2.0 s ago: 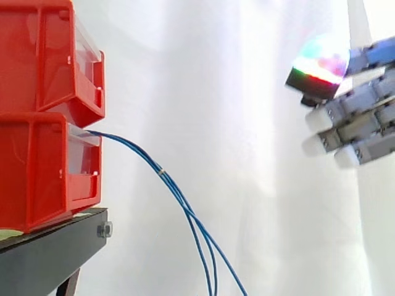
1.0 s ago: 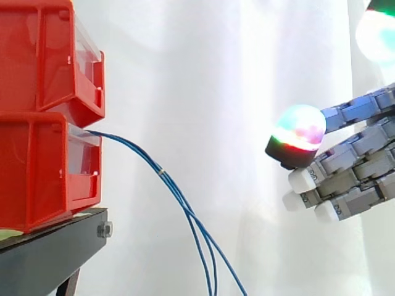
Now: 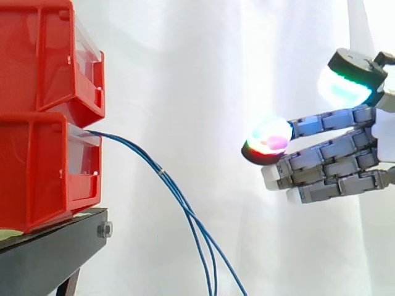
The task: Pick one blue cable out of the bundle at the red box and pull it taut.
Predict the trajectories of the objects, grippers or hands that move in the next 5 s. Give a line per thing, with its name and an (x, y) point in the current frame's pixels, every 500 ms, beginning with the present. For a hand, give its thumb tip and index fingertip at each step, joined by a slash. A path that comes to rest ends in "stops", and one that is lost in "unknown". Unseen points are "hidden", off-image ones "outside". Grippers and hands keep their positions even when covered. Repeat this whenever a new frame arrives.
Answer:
blue cable bundle: (181, 199) (181, 199) (181, 199) (196, 192) (214, 184) (217, 177) (226, 170) (218, 174) (229, 165) (242, 163) (238, 162)
five-fingered robot hand: (328, 88)/(263, 136) (267, 160)/(201, 200) (240, 179)/(172, 217) (212, 154)/(159, 189) (201, 151)/(170, 174) (196, 146)/(171, 165) (193, 126)/(168, 157) (190, 134)/(174, 157) (201, 126)/(183, 147) (203, 120)/(187, 148) (201, 121)/(188, 146)

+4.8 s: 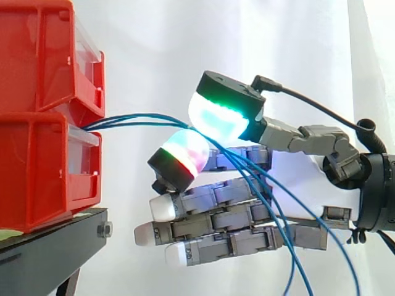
blue cable bundle: (240, 163) (235, 161) (241, 159) (240, 156) (240, 154) (241, 156) (239, 158) (236, 159) (233, 160) (230, 162) (226, 164)
five-fingered robot hand: (200, 119)/(188, 147) (204, 123)/(188, 144) (199, 113)/(189, 142) (199, 108)/(188, 139) (203, 114)/(186, 136) (204, 115)/(183, 138) (202, 113)/(181, 141) (199, 114)/(182, 142) (196, 116)/(182, 143) (193, 120)/(181, 146) (194, 128)/(179, 148)

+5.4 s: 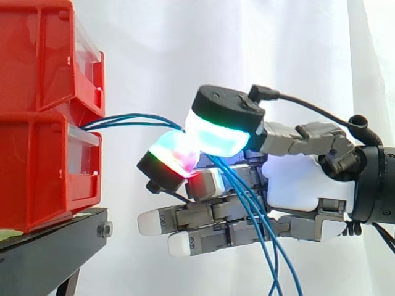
blue cable bundle: (222, 166) (236, 162) (228, 164) (234, 162) (237, 160) (231, 160) (230, 160) (238, 159) (236, 159) (233, 160) (228, 160)
five-fingered robot hand: (196, 135)/(177, 149) (197, 115)/(177, 147) (195, 121)/(179, 147) (199, 119)/(180, 145) (197, 115)/(182, 144) (194, 116)/(183, 144) (196, 114)/(181, 144) (199, 105)/(181, 142) (195, 110)/(183, 142) (195, 114)/(184, 142) (197, 115)/(182, 141)

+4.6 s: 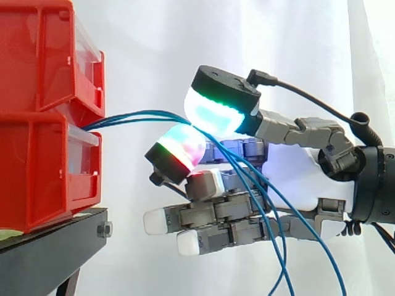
blue cable bundle: (233, 160) (226, 160) (228, 159) (229, 159) (231, 158) (231, 159) (231, 159) (226, 160) (221, 159) stops
robot's hand: (235, 168) (229, 168) (224, 175) (231, 165) (232, 168) (230, 169) (231, 168) (228, 170) (234, 169) (231, 173) (231, 171)

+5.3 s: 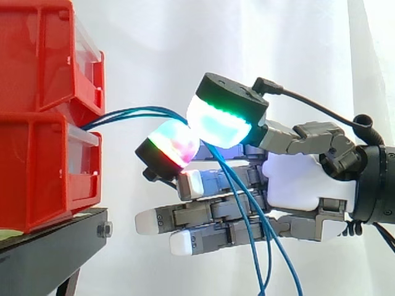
blue cable bundle: (222, 160) (237, 156) (224, 159) (220, 163) (226, 166) stops
five-fingered robot hand: (198, 123)/(177, 138) (198, 110)/(177, 138) (195, 118)/(178, 139) (197, 125)/(179, 143) (199, 127)/(179, 147) (196, 124)/(180, 148) (199, 120)/(180, 151) (204, 114)/(180, 152) (198, 132)/(184, 152) stops

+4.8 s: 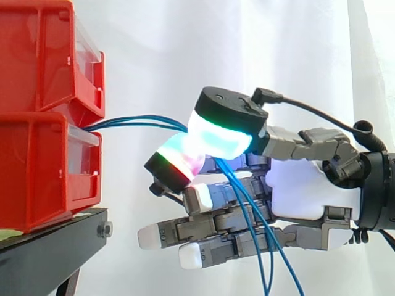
blue cable bundle: (224, 168) (228, 168) (228, 168) (225, 166) (225, 166) (231, 166) (236, 166) (230, 166) (220, 168) (216, 169) (235, 167)
five-fingered robot hand: (199, 137)/(184, 152) (197, 129)/(184, 152) (196, 125)/(185, 151) (199, 123)/(189, 149) (199, 123)/(188, 148) (199, 120)/(187, 148) (199, 117)/(187, 147) (197, 121)/(186, 148) (199, 126)/(183, 148) (202, 137)/(179, 147) (206, 131)/(180, 145)

